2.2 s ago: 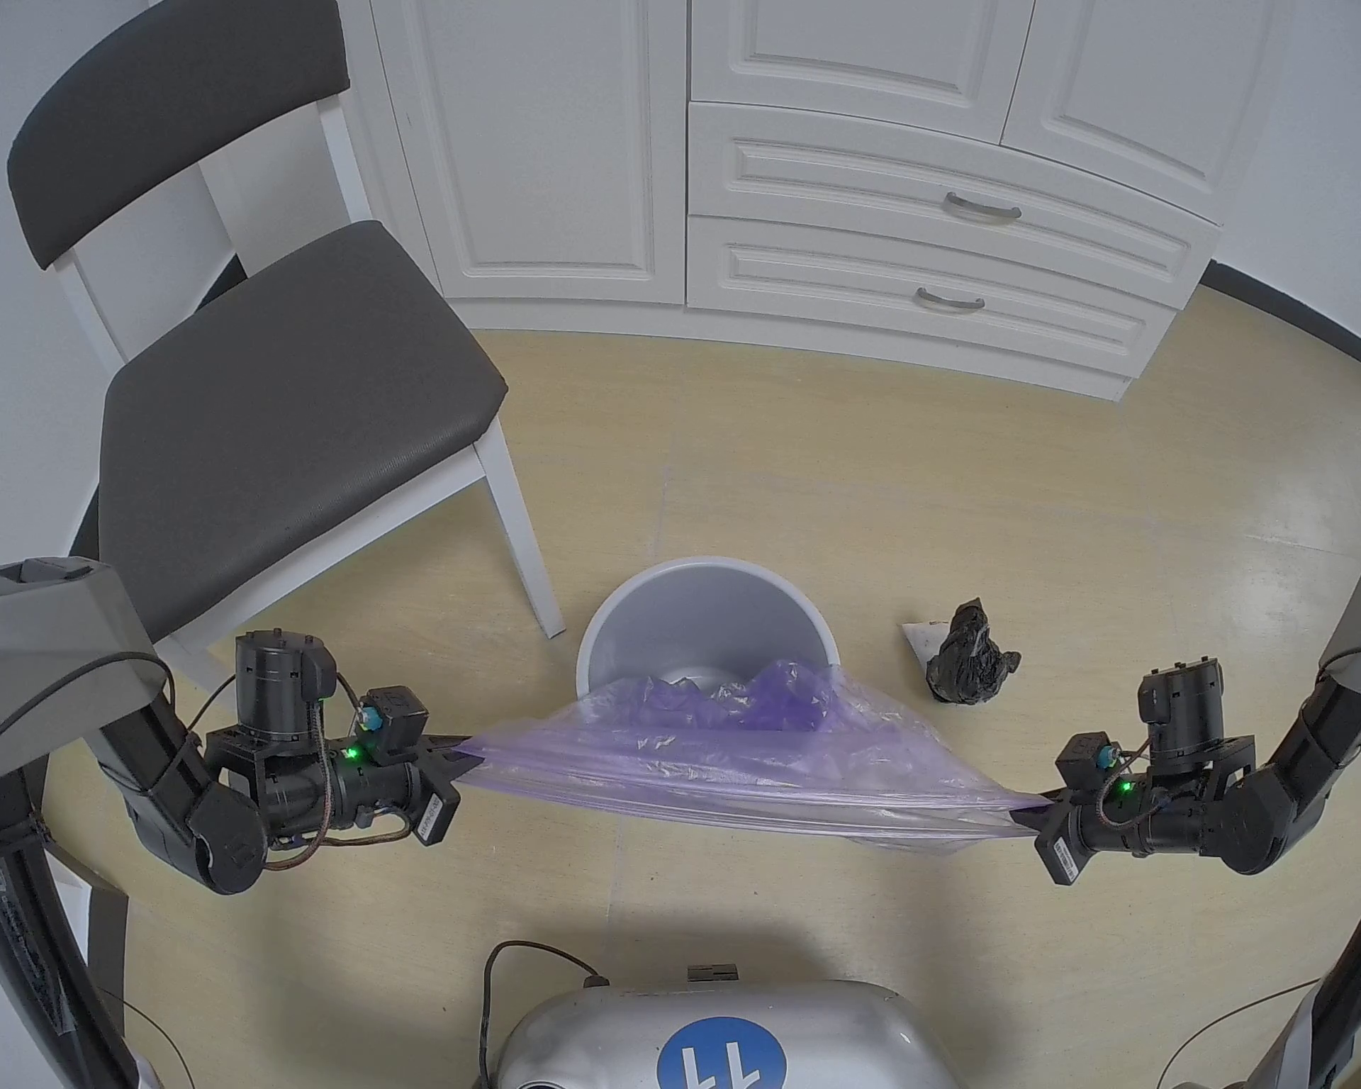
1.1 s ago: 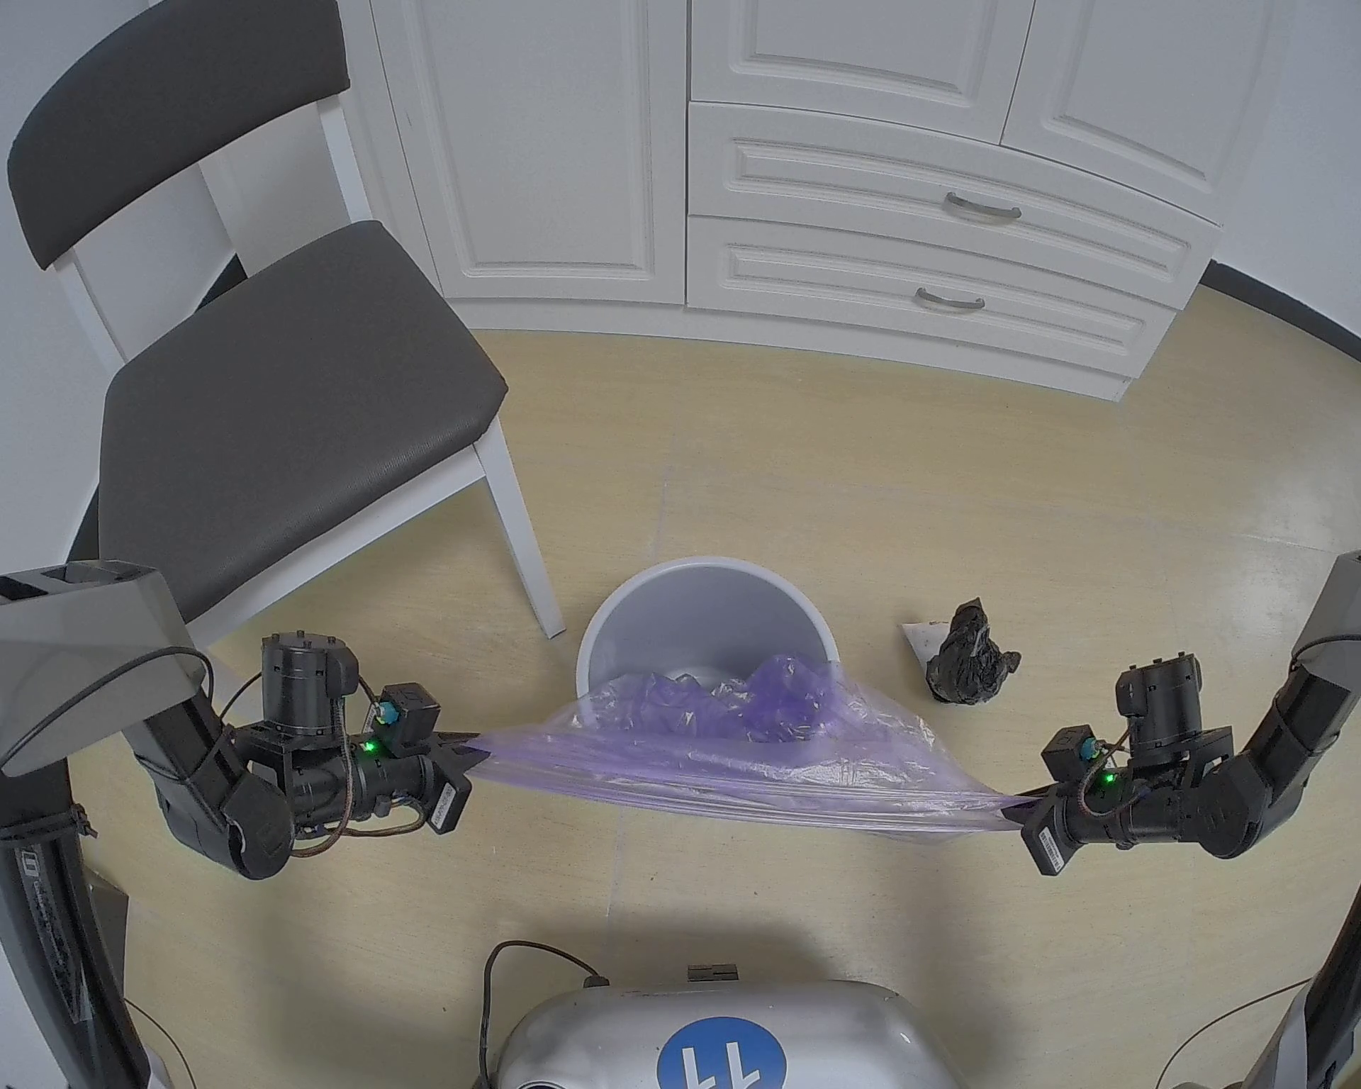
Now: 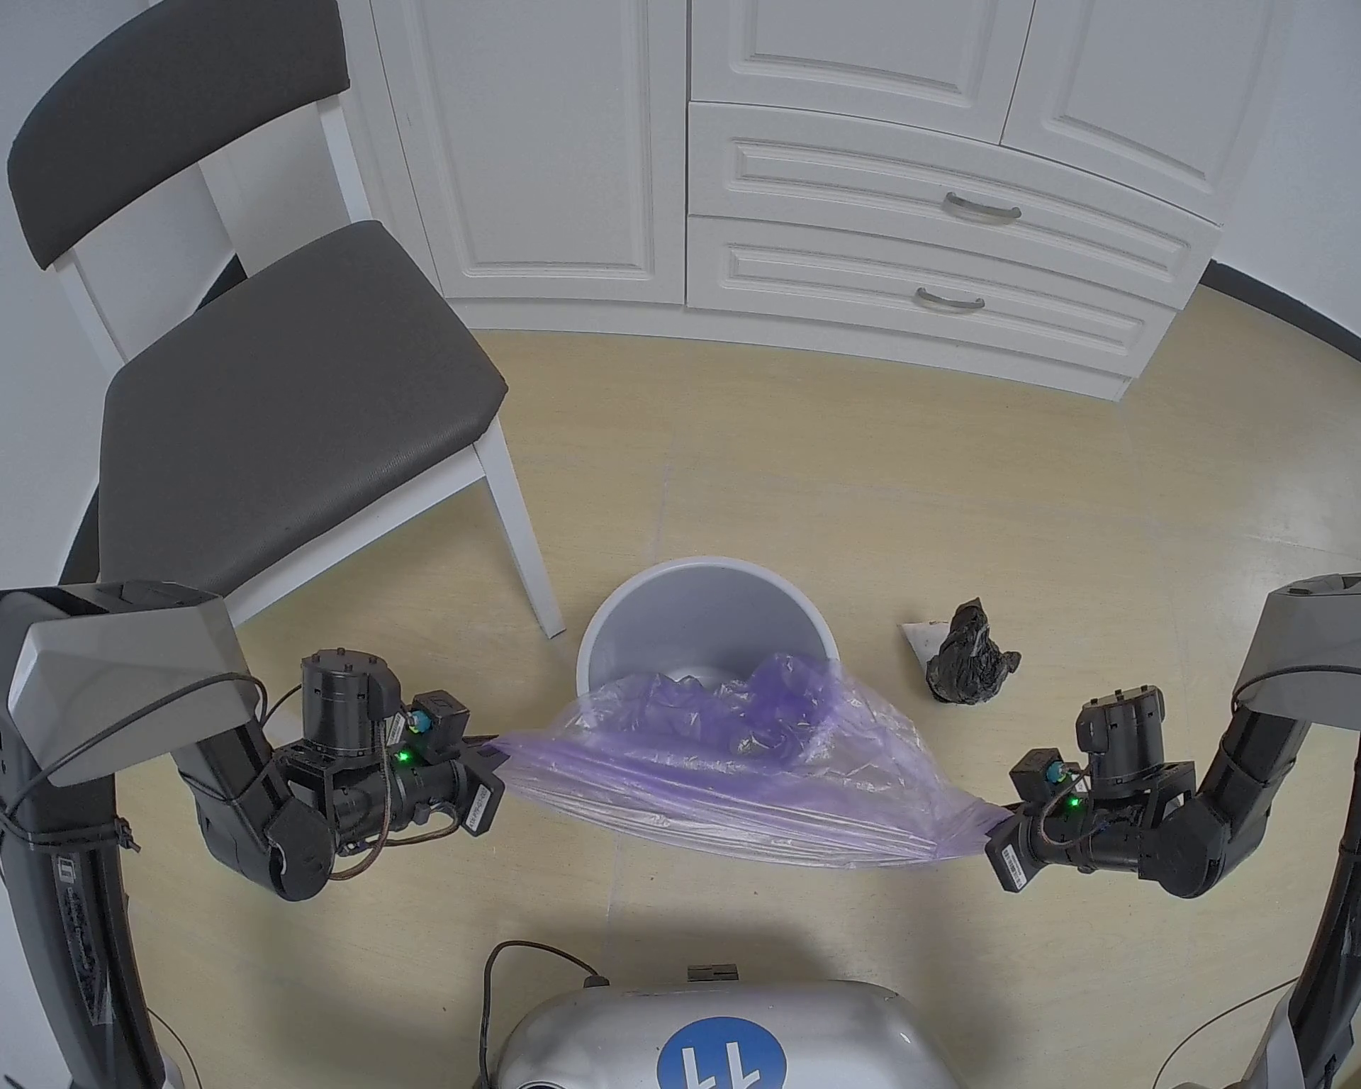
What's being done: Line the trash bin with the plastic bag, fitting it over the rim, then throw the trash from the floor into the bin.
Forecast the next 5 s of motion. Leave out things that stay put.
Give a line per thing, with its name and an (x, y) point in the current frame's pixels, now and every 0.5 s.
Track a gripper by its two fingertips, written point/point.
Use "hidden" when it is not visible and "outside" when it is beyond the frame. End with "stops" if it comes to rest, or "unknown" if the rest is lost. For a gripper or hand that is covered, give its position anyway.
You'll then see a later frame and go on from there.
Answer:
purple plastic bag: (751, 768) (743, 758) (735, 748) (730, 740) (732, 740) (739, 746) (752, 760) stops
robot's left gripper: (503, 745)/(507, 749) (500, 741)/(504, 744) (510, 689)/(515, 692) (494, 684)/(498, 686) stops
robot's right gripper: (982, 824)/(986, 820) (973, 829)/(976, 825) (958, 761)/(962, 758) (938, 727)/(942, 724) (955, 740)/(959, 739) (929, 778)/(988, 739) (946, 797)/(1009, 722) (976, 797)/(1013, 735) (1011, 805)/(1024, 766) (1004, 766)/(1034, 730) (932, 623)/(1021, 570)

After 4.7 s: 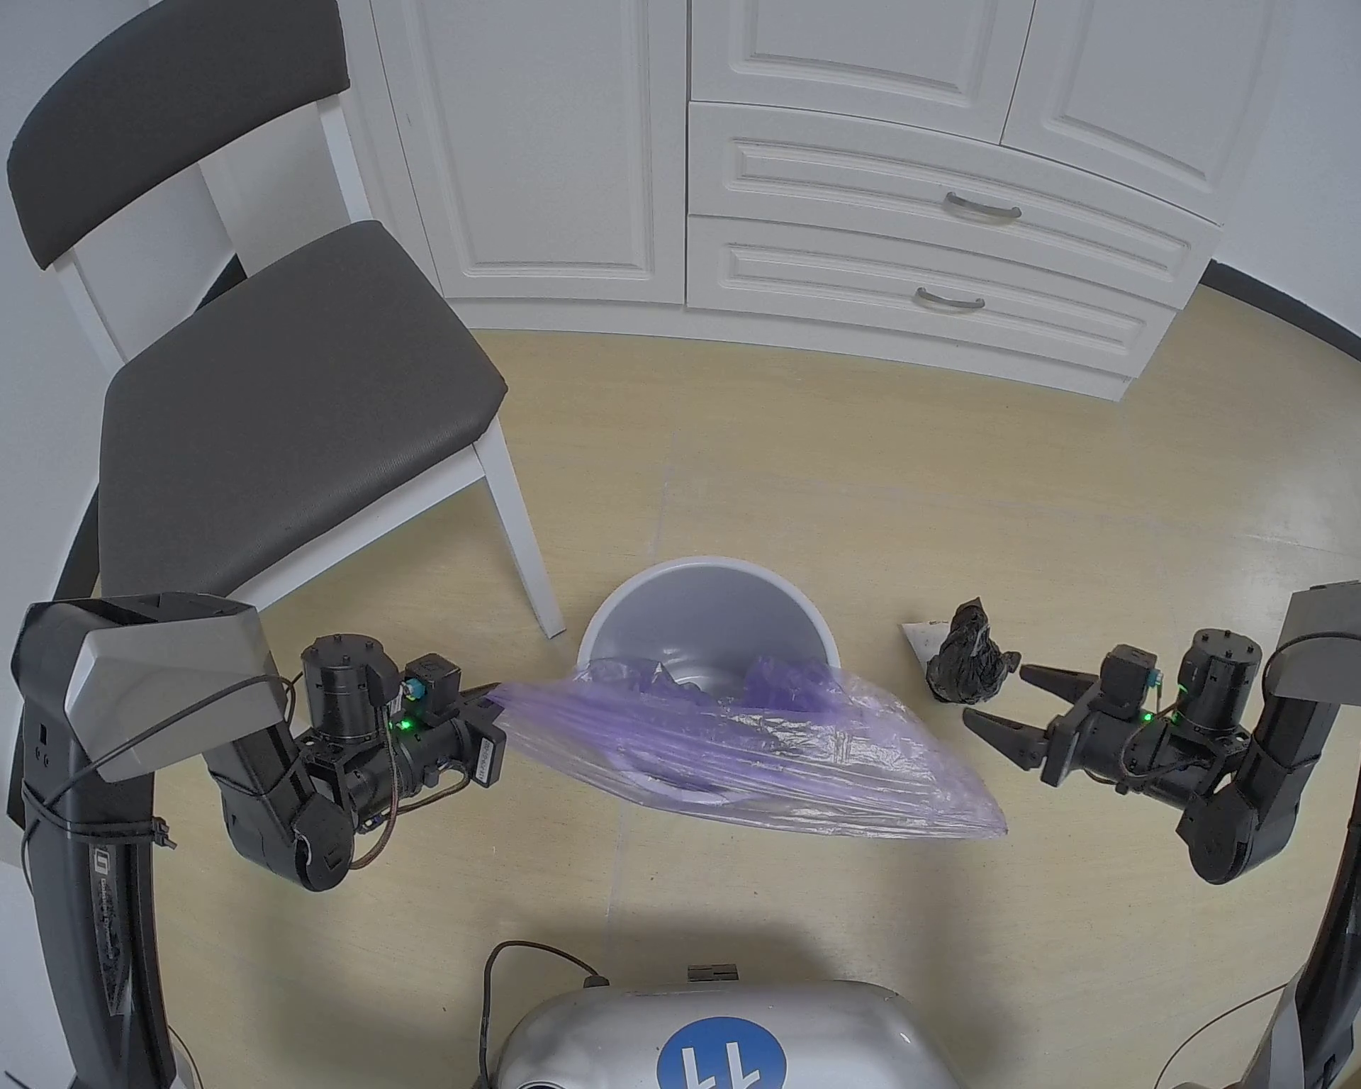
purple plastic bag: (757, 753) (755, 753) (744, 751) (741, 747) (732, 744) (726, 740) (722, 735) (720, 708) (718, 681) (721, 668) (719, 661)
robot's left gripper: (500, 692)/(505, 694) (499, 685)/(504, 687) (465, 653)/(550, 704) (468, 629)/(557, 669) (470, 630)/(559, 671) (470, 635)/(558, 677) (470, 645)/(559, 688) (486, 672)/(567, 735) (482, 680)/(561, 749) (479, 665)/(559, 736) (477, 657)/(559, 730)
robot's right gripper: (970, 719)/(1023, 677) (851, 616)/(955, 548) (719, 809)/(790, 692) (702, 823)/(764, 720) (704, 766)/(773, 672) (722, 665)/(800, 579) (735, 706)/(756, 679) (738, 625)/(742, 621) (733, 537)/(737, 533) (745, 512)/(749, 508) (741, 487)/(746, 485)

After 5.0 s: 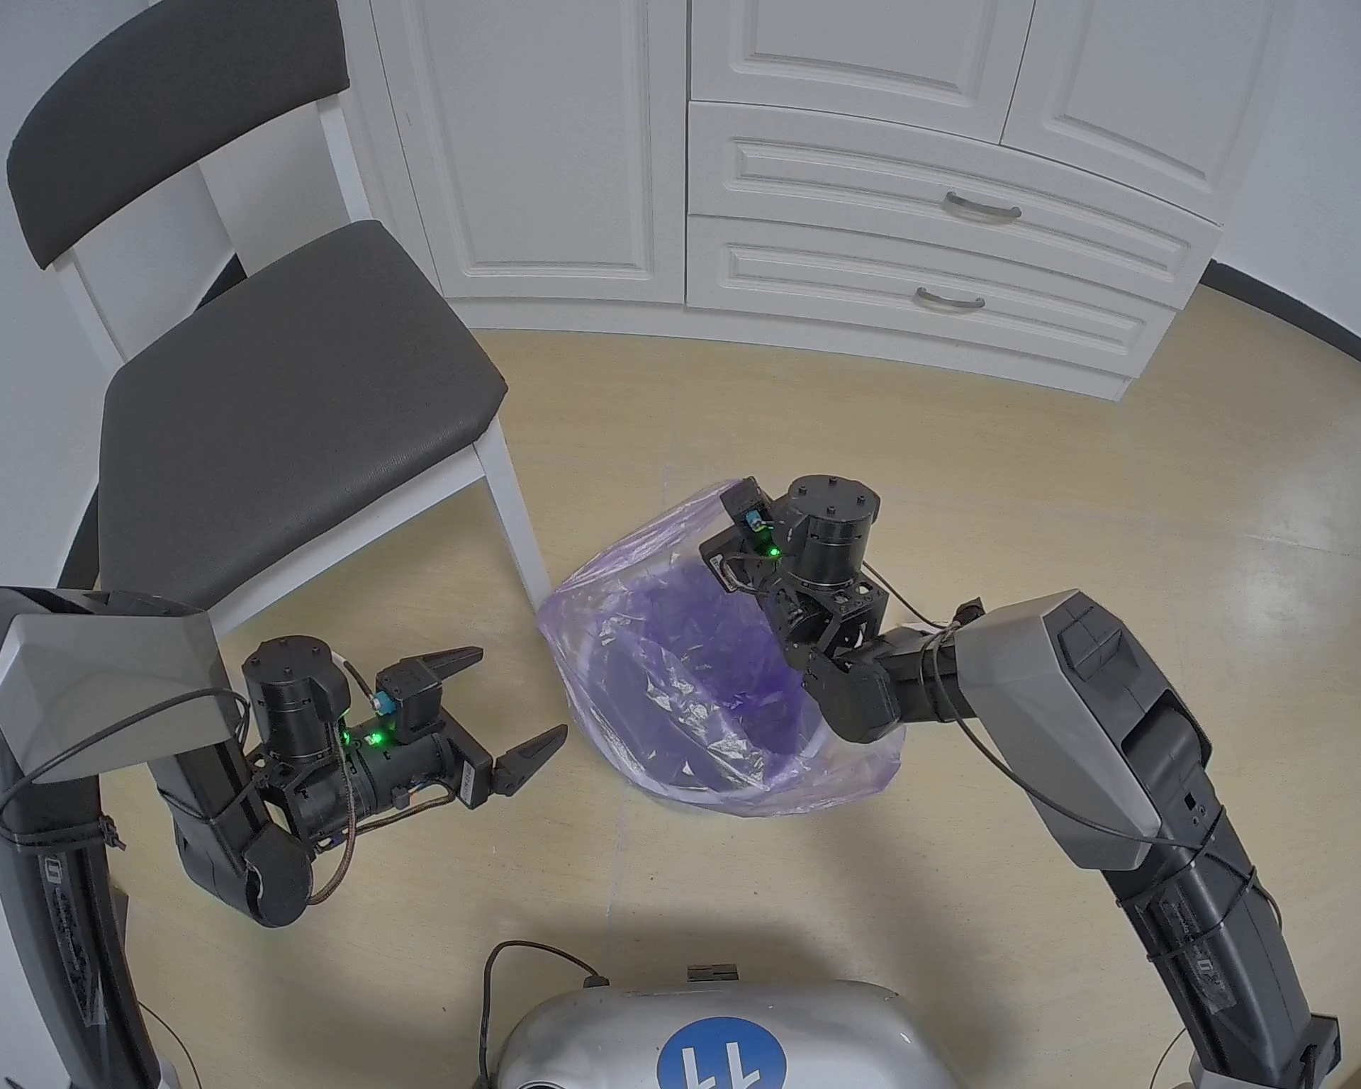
robot's left gripper: (477, 657)/(559, 730) (476, 650)/(558, 722) (477, 642)/(563, 710) (491, 626)/(588, 669) (487, 623)/(585, 662) (486, 619)/(583, 656) (470, 609)/(568, 638) (448, 588)/(546, 608) (440, 583)/(537, 600) (449, 576)/(547, 589) (469, 576)/(569, 587)
robot's right gripper: (741, 487)/(746, 485) (682, 532)/(770, 472) (722, 607)/(814, 533) (791, 661)/(899, 624) (791, 692)/(896, 662) (824, 648)/(925, 629) (825, 582)/(925, 577) (814, 554)/(912, 557) (826, 530)/(920, 541) (818, 551)/(911, 561) (813, 536)/(909, 544)

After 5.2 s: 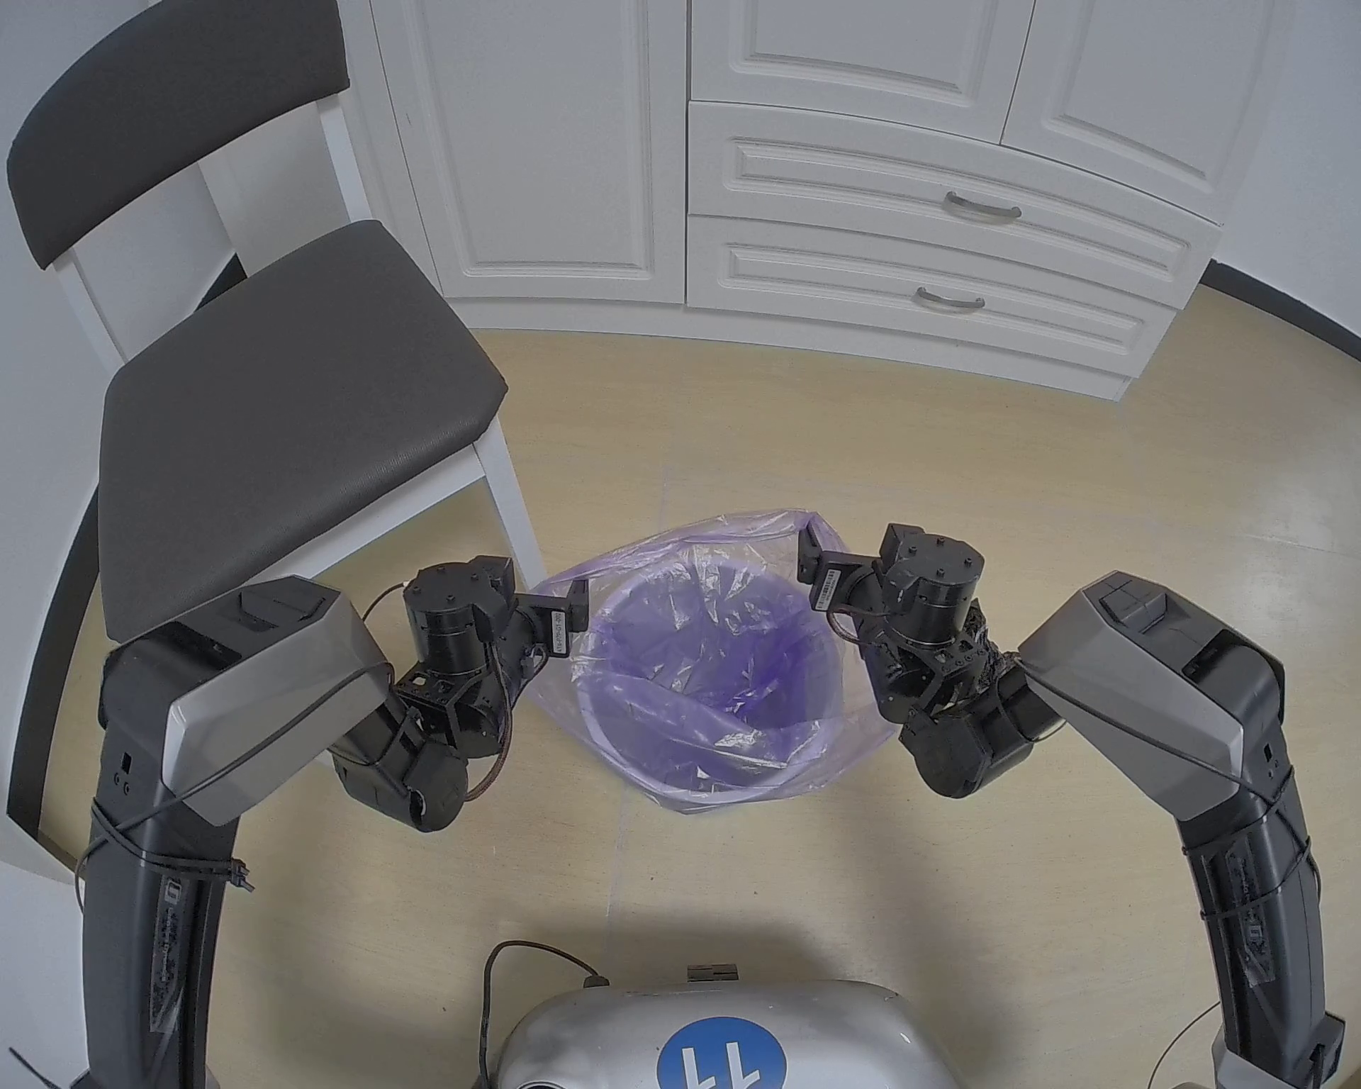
purple plastic bag: (708, 661) (709, 659) (710, 662) (710, 674) (709, 684) (715, 688) (717, 696) (716, 697) (715, 703) stops
robot's left gripper: (477, 568)/(576, 575) (476, 549)/(573, 548) (477, 548)/(571, 544) (475, 583)/(567, 583) (460, 603)/(554, 608) (454, 632)/(547, 646) (454, 642)/(546, 657) (452, 660)/(543, 676) (463, 686)/(552, 705) (464, 690)/(552, 709) (463, 696)/(551, 716)
robot's right gripper: (811, 526)/(904, 538) (807, 521)/(891, 544) (806, 524)/(886, 551) (806, 539)/(886, 564) (819, 548)/(898, 572) (846, 565)/(928, 584) (844, 585)/(926, 602) (866, 618)/(951, 622) (868, 651)/(951, 653) (845, 697)/(923, 704) (845, 706)/(922, 721)

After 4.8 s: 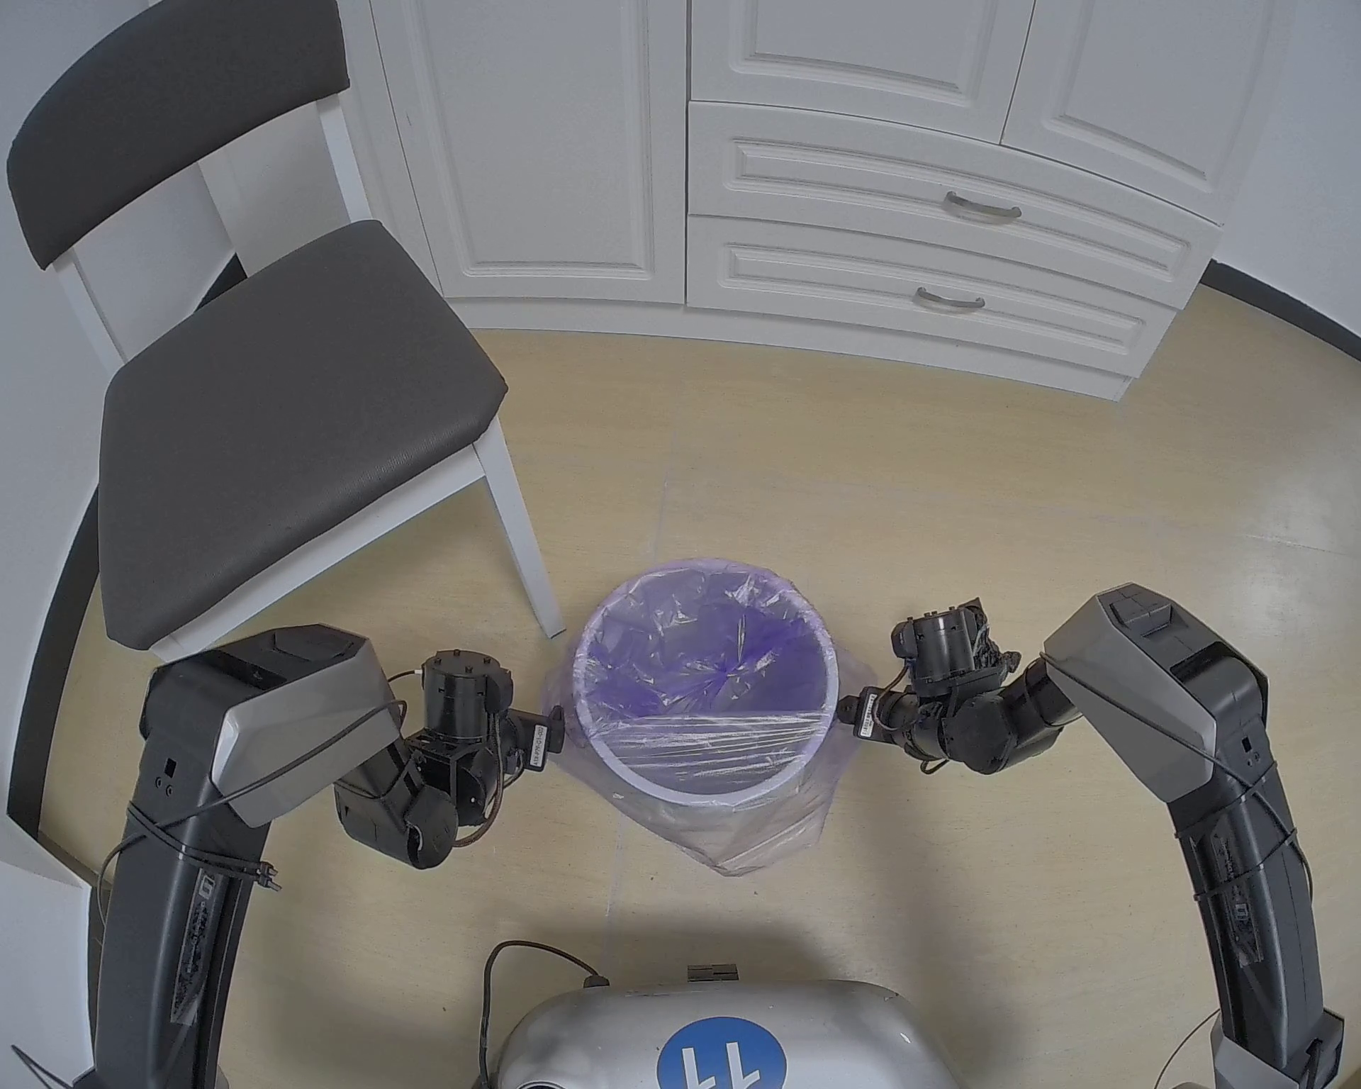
robot's left gripper: (464, 693)/(552, 712) (463, 699)/(552, 721) (441, 682)/(533, 717) (426, 629)/(522, 665) (392, 549)/(494, 582) (377, 523)/(481, 554) (370, 520)/(475, 550) stops
robot's right gripper: (844, 708)/(921, 723) (864, 706)/(945, 712) (858, 653)/(948, 649) (741, 625)/(846, 594) (666, 713)/(771, 684) (653, 742)/(758, 719) (656, 784)/(770, 755) (624, 710)/(734, 697) (663, 726)/(768, 716) (658, 775)/(770, 759) (650, 804)/(765, 783)

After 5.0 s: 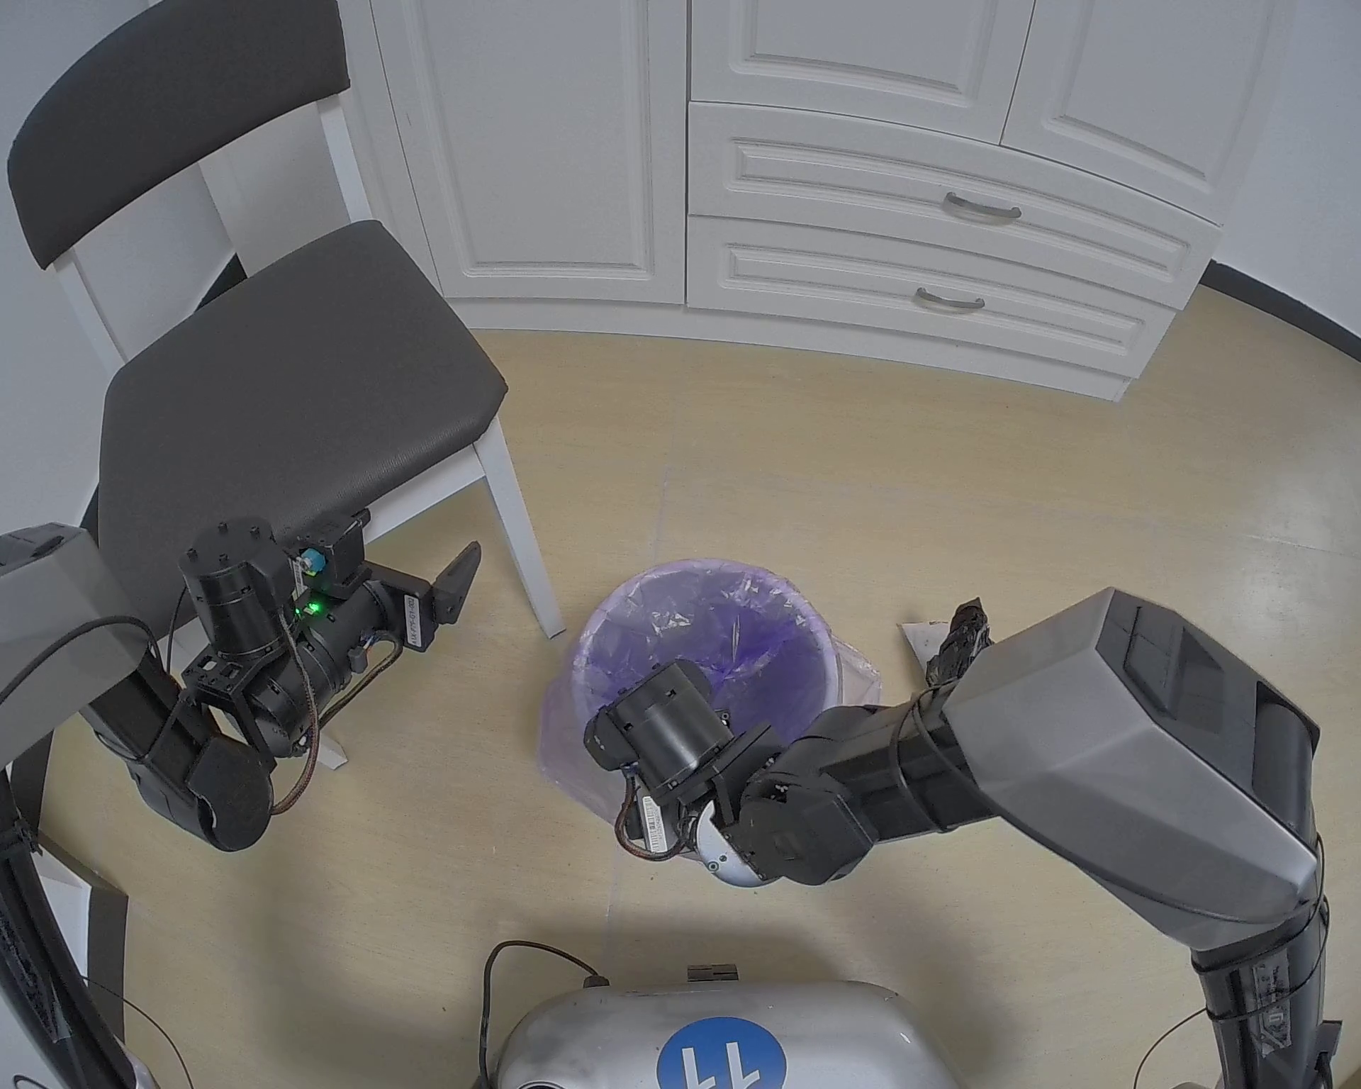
robot's left gripper: (361, 518)/(466, 548) (357, 517)/(462, 546) (358, 515)/(463, 544) (361, 516)/(465, 545) (355, 518)/(459, 547) (353, 522)/(457, 551) (353, 525)/(457, 555) (353, 524)/(457, 553) (396, 560)/(499, 594) (460, 670)/(550, 708) (487, 664)/(569, 697)
robot's right gripper: (650, 804)/(765, 783) (637, 833)/(753, 811) (638, 830)/(745, 816) (657, 838)/(759, 826) (661, 835)/(768, 817) (711, 832)/(827, 802) (747, 808)/(872, 777) (809, 715)/(936, 682) (850, 605)/(967, 599) (941, 578)/(1041, 573) (967, 577)/(1057, 574)

